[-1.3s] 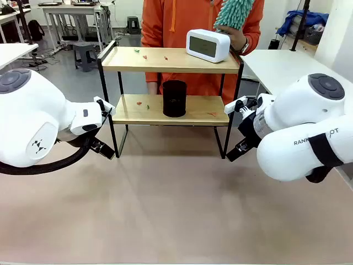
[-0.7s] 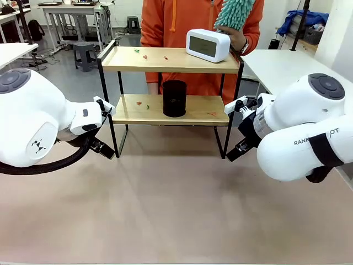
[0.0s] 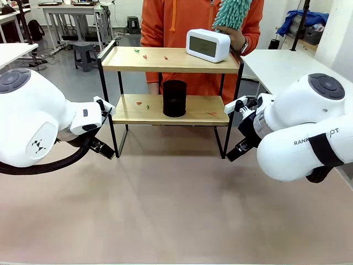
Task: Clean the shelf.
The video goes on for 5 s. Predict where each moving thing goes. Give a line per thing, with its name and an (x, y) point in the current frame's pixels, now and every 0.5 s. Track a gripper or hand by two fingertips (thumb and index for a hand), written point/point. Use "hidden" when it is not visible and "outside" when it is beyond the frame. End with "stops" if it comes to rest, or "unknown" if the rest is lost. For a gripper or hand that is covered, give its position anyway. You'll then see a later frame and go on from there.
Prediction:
teal duster: (236, 6) (238, 6) (240, 6) (242, 7) (260, 33) (275, 59) (278, 80) (277, 79) (275, 78) stops
hand on the right: (224, 25)/(216, 26) (226, 25)/(217, 27) (227, 26)/(218, 28) (228, 26)/(219, 28) (242, 42)/(233, 48) (255, 56)/(246, 66) (265, 61)/(255, 71) stops
robot's left gripper: (113, 159)/(94, 147) (120, 163)/(104, 152) (61, 128)/(57, 126) outside outside/(9, 114) outside/(4, 113) stops
robot's right gripper: (245, 146)/(226, 159) (248, 153)/(228, 160) (317, 132)/(304, 121) outside outside outside outside outside (299, 113)/(299, 82) (288, 110)/(288, 78) (286, 101)/(288, 75)

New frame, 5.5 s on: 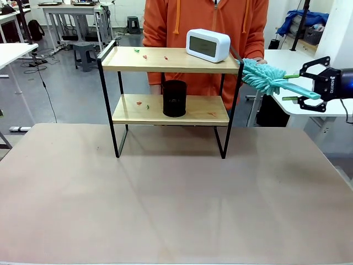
teal duster: (275, 79) (276, 82) (290, 87) (319, 88) (350, 90) (350, 95) (350, 94) (350, 94) (348, 99) (342, 136) (331, 173)
black pen cup: (174, 98) (174, 98) (174, 98) (174, 98) (174, 98) (174, 98) (175, 96) (177, 89) (182, 64) (193, 29) (202, 21)
hand on the left: (160, 103)/(157, 109) (161, 103)/(157, 109) (164, 101)/(161, 108) (160, 102)/(157, 108) (151, 103)/(147, 110) outside (151, 102)/(147, 109) (152, 100)/(149, 107) (152, 100)/(149, 107) (150, 102)/(147, 109) (147, 104)/(144, 111)
hand on the right: (266, 62)/(256, 72) (266, 66)/(257, 75) (249, 99)/(248, 108) (233, 118)/(236, 126) (224, 116)/(225, 123) (209, 98)/(209, 106) (186, 76)/(187, 83) (186, 76)/(185, 84) (191, 58)/(189, 65) (203, 25)/(201, 29) (211, 16)/(210, 18)
robot's right gripper: (283, 93)/(283, 86) (283, 92)/(283, 87) (284, 93)/(284, 89) outside outside outside outside outside outside outside outside

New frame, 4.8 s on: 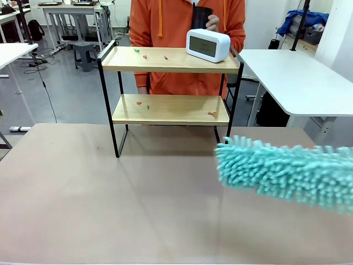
teal duster: (338, 181) (322, 162) (304, 143) (280, 126) (256, 116) (232, 107) (224, 114) (213, 121) (193, 124) (181, 123) (170, 121)
black pen cup: (201, 22) (204, 21) (208, 21) (211, 22) (212, 20) (213, 17) (219, 14) (224, 12) stops
small orange paper scrap: (139, 103) (139, 103) (139, 103) (139, 103) (139, 103) (139, 103) (139, 103) (139, 103) (139, 103) (135, 104) (130, 105)
small green paper scrap: (148, 107) (148, 107) (148, 107) (148, 107) (148, 107) (148, 107) (148, 107) (148, 107) (148, 107) (142, 107) (134, 108)
hand on the left: (148, 104)/(145, 110) (147, 105)/(144, 112) (146, 106)/(143, 112) (147, 105)/(144, 112) (149, 104)/(146, 111) (152, 103)/(148, 109) (159, 102)/(155, 108) (164, 101)/(161, 107) stops
hand on the right: (210, 16)/(208, 18) (214, 16)/(212, 18) (219, 16)/(216, 18) (223, 17)/(220, 20) (224, 15)/(221, 17) (224, 12)/(222, 14) (230, 9)/(227, 11) (235, 7)/(232, 9) stops
robot's right gripper: outside outside (336, 156)/(333, 158) (296, 142)/(292, 142) (270, 122)/(266, 122) (245, 124)/(241, 123) (237, 128)/(233, 128) (220, 143)/(216, 143) (201, 148)/(197, 148) (187, 142)/(183, 142) (171, 138)/(167, 138)

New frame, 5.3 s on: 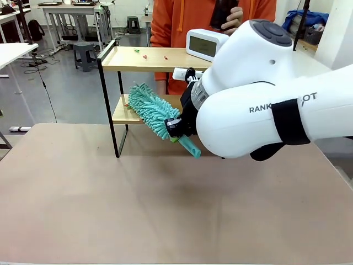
teal duster: (163, 119) (159, 119) (155, 119) (157, 121) (181, 127) (248, 130) (315, 127) (346, 122) stops
black pen cup: (224, 13) (223, 14) (222, 14) (223, 15) (223, 15) (223, 15) (223, 15) (216, 20) (202, 58) (198, 86) (201, 93)
orange paper scrap: (142, 119) (137, 121) (134, 123) hidden (147, 161) stops
small orange paper scrap: (127, 105) hidden hidden hidden hidden hidden (143, 185) stops
small green paper scrap: (130, 108) hidden hidden hidden hidden hidden (149, 169) stops
hand on the right: (234, 8)/(231, 10) (233, 9)/(229, 11) (232, 10)/(228, 12) (232, 10)/(229, 12) (233, 10)/(230, 13) (233, 10)/(230, 12) (233, 10)/(230, 12) (226, 16)/(222, 18) (213, 52)/(209, 57) (212, 57)/(207, 59) (216, 33)/(210, 29)
robot's right gripper: (175, 139)/(170, 139) (175, 132)/(171, 132) (167, 137)/(163, 138) (166, 140)/(162, 140) (192, 142)/(188, 142) (264, 156)/(261, 156) outside outside outside stops

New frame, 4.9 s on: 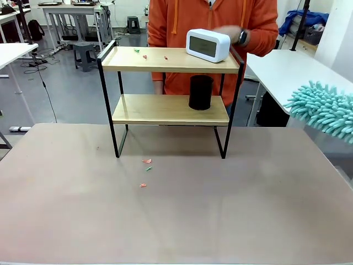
teal duster: (346, 124) (346, 124) (346, 124) (346, 124) (343, 120) (338, 44) (332, 21) (325, 15) hidden (243, 0) (224, 13)
white digital clock: (208, 46) (205, 29) (201, 13) (197, 0) (192, 1) (198, 0) hidden hidden hidden hidden hidden
hand on the left: (163, 100)/(159, 107) (158, 101)/(155, 108) (153, 102)/(150, 109) (148, 104)/(145, 110) (146, 104)/(143, 111) (147, 104)/(144, 111) (156, 102)/(153, 109) (167, 100)/(163, 107) (168, 99)/(164, 106) (163, 99)/(160, 105) (161, 98)/(157, 105)
hand on the right: (217, 35)/(212, 31) (214, 23)/(204, 20) (211, 10)/(196, 9) (207, 0)/(188, 0) (202, 0)/(183, 1) (208, 0)/(189, 0) outside outside (240, 0)/(221, 0) (228, 0)/(209, 0) (225, 0)/(206, 0)
robot's right gripper: outside outside outside outside outside outside outside outside outside outside (239, 12)/(235, 9)

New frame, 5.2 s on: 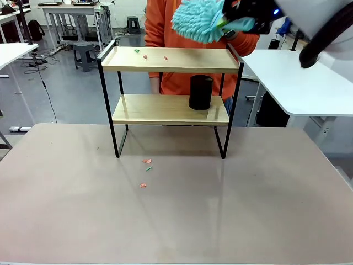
teal duster: (212, 21) (190, 45) (166, 49) (183, 47) (206, 51) (230, 49) (287, 39) (319, 62) (318, 61) (309, 17) (236, 10)
green paper scrap: (137, 51) (137, 51) (120, 53) (114, 55) stops
red paper scrap: (145, 57) (145, 57) (129, 59) (125, 65) (135, 150) (134, 199) stops
red paper scrap: (166, 58) (166, 58) hidden (139, 70) (146, 160) (147, 184) stops
robot's right gripper: (223, 27)/(220, 23) (201, 50)/(197, 47) (171, 56)/(167, 53) (192, 49)/(188, 47) (235, 57)/(233, 53) (253, 54)/(252, 49) (339, 42)/(341, 36) outside outside (350, 23)/(352, 17) (263, 2)/outside

